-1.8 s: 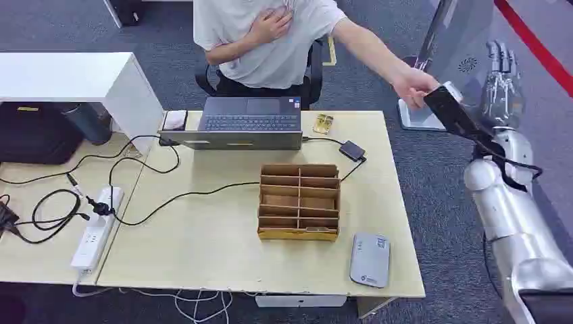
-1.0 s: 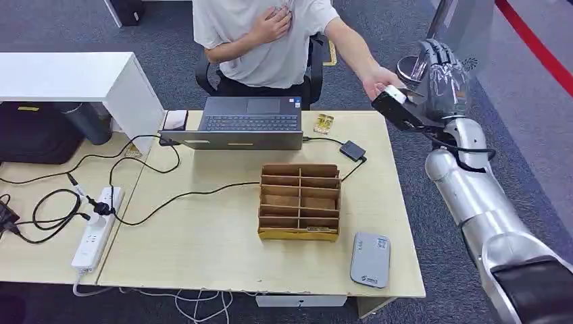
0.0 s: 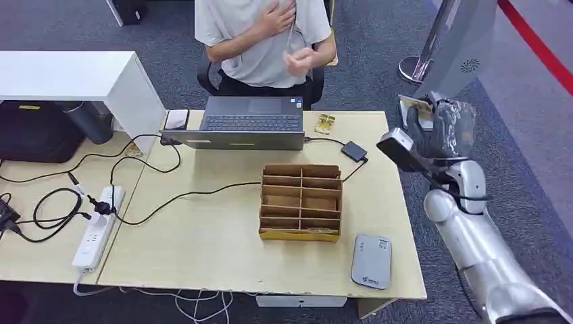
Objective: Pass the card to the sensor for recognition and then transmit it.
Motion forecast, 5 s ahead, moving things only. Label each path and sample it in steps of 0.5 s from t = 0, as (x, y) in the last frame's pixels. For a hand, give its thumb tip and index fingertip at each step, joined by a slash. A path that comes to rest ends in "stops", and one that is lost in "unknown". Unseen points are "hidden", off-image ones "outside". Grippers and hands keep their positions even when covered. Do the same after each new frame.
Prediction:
tan printed card: (416, 106) (434, 179) (434, 241) (382, 252) (388, 235) (432, 126) (390, 56) (339, 67) (288, 78) (258, 84) (256, 84)
robot hand: (412, 107)/(426, 99) (430, 180)/(443, 174) (429, 241)/(441, 237) (379, 252)/(389, 244) (383, 235)/(393, 228) (427, 126)/(440, 118) (392, 61)/(403, 45) (375, 117)/(392, 88) (357, 173)/(382, 132) (346, 226)/(363, 176) (344, 257)/(340, 203)
human hand on the left: (276, 3)/(292, 1) outside outside outside outside (295, 31)/(302, 37) (365, 39)/(361, 67) (322, 54)/(321, 74) (279, 68)/(280, 82) (255, 77)/(258, 86) (256, 78)/(257, 87)
human hand on the right: (285, 54)/(288, 64) (284, 24)/(295, 29) (283, 0)/(300, 0) (279, 0)/(295, 0) (280, 1)/(294, 0) (239, 70)/(236, 76) (263, 89)/(261, 98) (263, 89)/(258, 96) (262, 89)/(255, 94) (259, 85)/(253, 92) (254, 78)/(251, 90)

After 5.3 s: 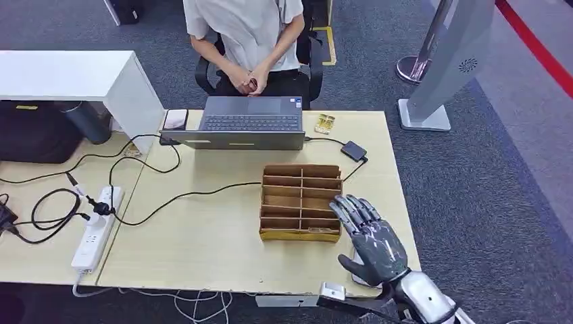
robot hand: (339, 258)/(331, 204) (324, 260)/(317, 207) (317, 258)/(312, 207) (316, 257)/(313, 206) (320, 250)/(320, 199) (325, 247)/(326, 195) (327, 248)/(329, 196) (324, 247)/(324, 203) (324, 239)/(322, 216) (332, 234)/(333, 224) (332, 231)/(333, 221)
human hand on the left: (252, 81)/(252, 89) (252, 81)/(250, 91) (258, 84)/(256, 93) (260, 89)/(261, 96) stops
human hand on the right: (251, 78)/(249, 90) (249, 79)/(248, 92) (257, 83)/(255, 94) (263, 86)/(261, 95) (264, 87)/(262, 96) (264, 87)/(262, 96) (263, 87)/(261, 96) (263, 87)/(261, 96) (263, 87)/(261, 96) (264, 87)/(262, 96) (273, 72)/(270, 81)

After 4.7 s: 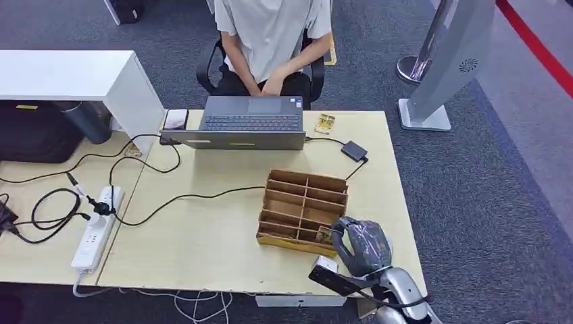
yellow printed card: (329, 236) (323, 233) (347, 167) (370, 101) (342, 97) (329, 119) (328, 126) stops
robot hand: (335, 235)/(336, 225) (330, 229)/(330, 218) (358, 166)/(359, 155) (385, 103)/(388, 92) (380, 103)/(394, 75) (429, 130)/(456, 78) outside outside outside outside outside
human hand on the right: (264, 87)/(262, 96) (279, 63)/(276, 72) (319, 77)/(314, 87) (359, 91)/(353, 103) (341, 95)/(336, 106) (323, 113)/(335, 124) (322, 121)/(333, 131) (312, 109)/(322, 121) (299, 94)/(309, 107) (286, 78)/(295, 93) (320, 125)/(329, 133)

